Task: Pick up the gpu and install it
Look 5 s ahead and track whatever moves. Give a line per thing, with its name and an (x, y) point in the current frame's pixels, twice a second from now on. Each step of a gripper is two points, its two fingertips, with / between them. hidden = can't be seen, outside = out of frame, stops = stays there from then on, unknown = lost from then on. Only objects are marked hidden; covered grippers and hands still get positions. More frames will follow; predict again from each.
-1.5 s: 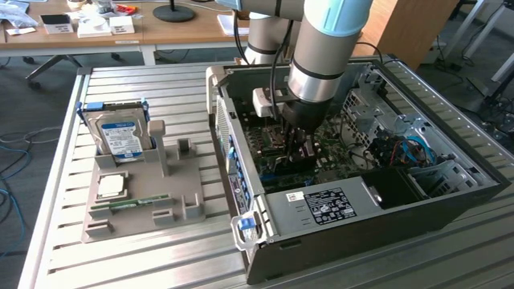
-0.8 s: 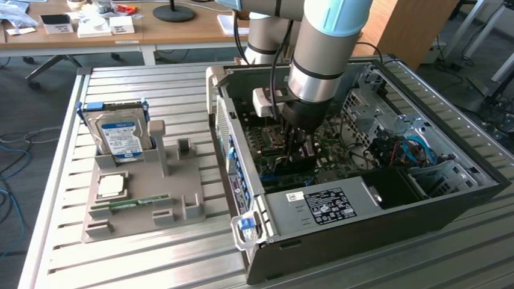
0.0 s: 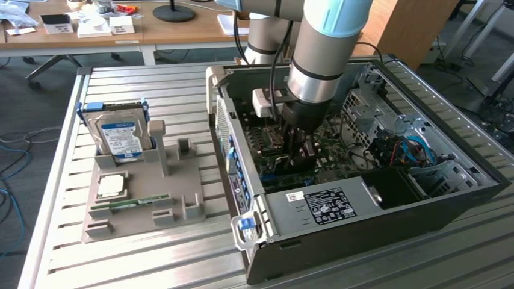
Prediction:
gripper: (287, 154)/(292, 168) (287, 154)/(293, 168) (288, 150)/(293, 164) (289, 146)/(295, 160) (290, 143)/(295, 158) (290, 141)/(296, 155) (291, 138)/(297, 152) stops

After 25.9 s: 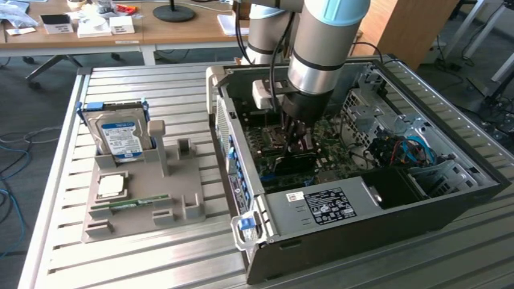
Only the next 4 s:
gripper: (289, 155)/(289, 155) (289, 155)/(289, 155) (289, 155)/(289, 155) (289, 155)/(289, 155) (289, 155)/(289, 155) (290, 152)/(290, 152) (291, 148)/(291, 148) (292, 144)/(292, 145) (293, 141)/(293, 141)

